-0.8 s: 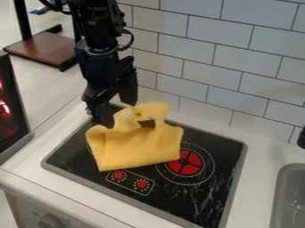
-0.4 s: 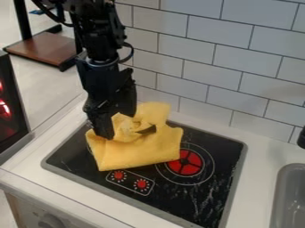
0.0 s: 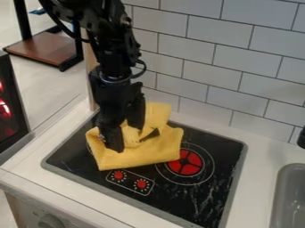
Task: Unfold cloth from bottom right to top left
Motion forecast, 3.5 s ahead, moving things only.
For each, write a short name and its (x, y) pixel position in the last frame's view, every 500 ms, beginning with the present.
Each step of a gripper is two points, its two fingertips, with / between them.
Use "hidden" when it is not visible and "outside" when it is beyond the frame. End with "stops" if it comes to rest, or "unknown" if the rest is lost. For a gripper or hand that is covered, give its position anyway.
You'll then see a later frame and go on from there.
yellow cloth: (137, 139) (137, 139) (137, 141) (135, 141) (129, 137) (126, 136) stops
black robot gripper: (120, 152)/(141, 129) (130, 158)/(147, 139) (137, 156)/(146, 147) (133, 136)/(138, 132) (115, 107)/(120, 104) (104, 101)/(110, 95) (97, 110)/(106, 99) (91, 119)/(102, 103)

